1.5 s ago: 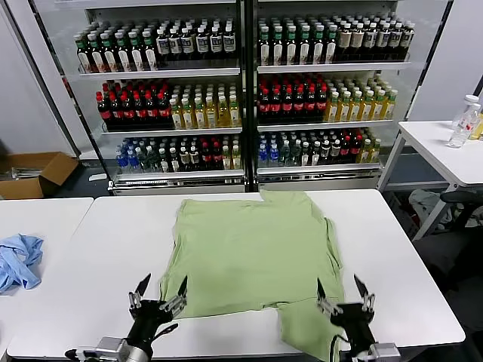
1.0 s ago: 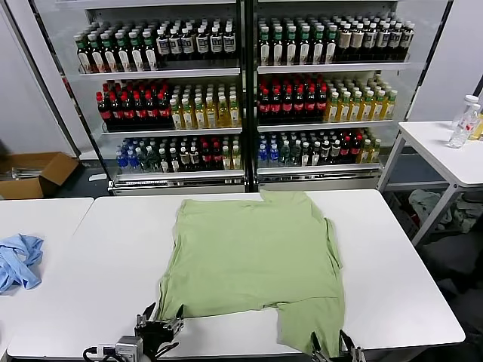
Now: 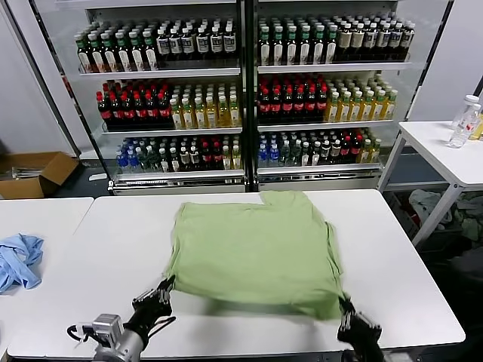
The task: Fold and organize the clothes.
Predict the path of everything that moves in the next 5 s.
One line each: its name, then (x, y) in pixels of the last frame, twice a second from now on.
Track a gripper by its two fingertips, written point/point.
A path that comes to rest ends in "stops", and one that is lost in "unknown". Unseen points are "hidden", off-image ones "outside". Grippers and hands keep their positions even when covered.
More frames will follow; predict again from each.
light green shirt: (257, 253) (257, 249) (257, 244) (257, 240) (260, 252) (263, 265) (266, 278) stops
robot's left gripper: (174, 272)/(176, 273) (181, 250)/(184, 251) (168, 251)/(188, 252) (161, 267)/(180, 267) (173, 273)/(176, 273) (181, 300)/(184, 300) (160, 290)/(183, 293) (161, 248)/(190, 251) (174, 232)/(199, 234) (184, 238)/(195, 238) (189, 235)/(191, 235)
robot's right gripper: (340, 276)/(338, 277) (324, 244)/(321, 244) (335, 249)/(316, 252) (343, 266)/(321, 269) (336, 277)/(330, 278) (353, 302)/(349, 303) (373, 259)/(348, 263) (350, 227)/(323, 228) (326, 219)/(302, 219) (312, 223)/(300, 223) (310, 217)/(308, 217)

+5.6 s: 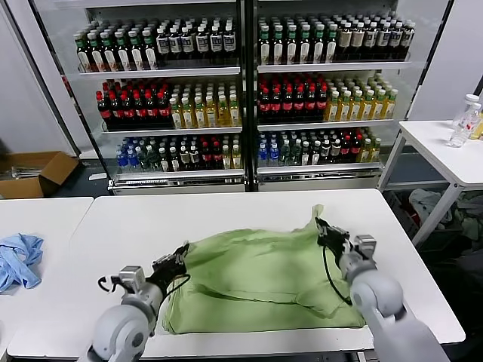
light green shirt: (264, 281) (264, 291) (264, 294) (262, 294) (220, 289) (201, 285) (211, 285) (218, 285) (223, 285) (224, 286) (219, 285)
robot's left gripper: (187, 246)/(189, 246) (185, 268)/(187, 268) (168, 275)/(188, 276) (169, 292)/(182, 291) (146, 281)/(148, 281) (124, 246)/(126, 245) (220, 250)/(222, 249) (243, 248)/(258, 244) (179, 262)/(207, 259) (185, 274)/(201, 272) (194, 274)/(196, 273)
robot's right gripper: (322, 226)/(320, 226) (338, 259)/(335, 259) (354, 267)/(332, 269) (365, 266)/(332, 271) (367, 258)/(334, 264) (366, 257)/(333, 263) (366, 255)/(333, 261) (368, 253)/(335, 259) (365, 252)/(332, 257) (368, 251)/(335, 256) (372, 250)/(338, 255)

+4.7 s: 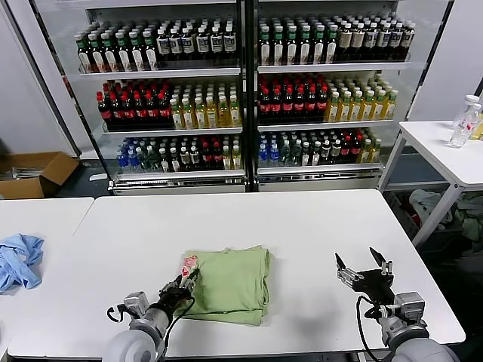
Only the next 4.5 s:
light green shirt: (224, 286) (216, 284) (228, 271) (239, 259) (251, 246) (263, 256) (263, 256) (267, 250) (274, 244) (275, 245)
robot's left gripper: (190, 275)/(200, 273) (187, 269)/(188, 268) (101, 229)/(103, 228) (178, 233)/(180, 233) (276, 230)/(283, 231) (254, 220)/(278, 223) (192, 223)/(221, 222) (175, 228)/(205, 227) (171, 229)/(203, 230) (167, 236)/(200, 236)
robot's right gripper: (369, 251)/(336, 256) (373, 249)/(339, 254) (368, 245)/(335, 250) (369, 244)/(335, 248) (371, 242)/(337, 246) (348, 242)/(318, 245) (315, 256)/(293, 254) (302, 237)/(296, 237) (313, 214)/(303, 216) (345, 232)/(315, 235)

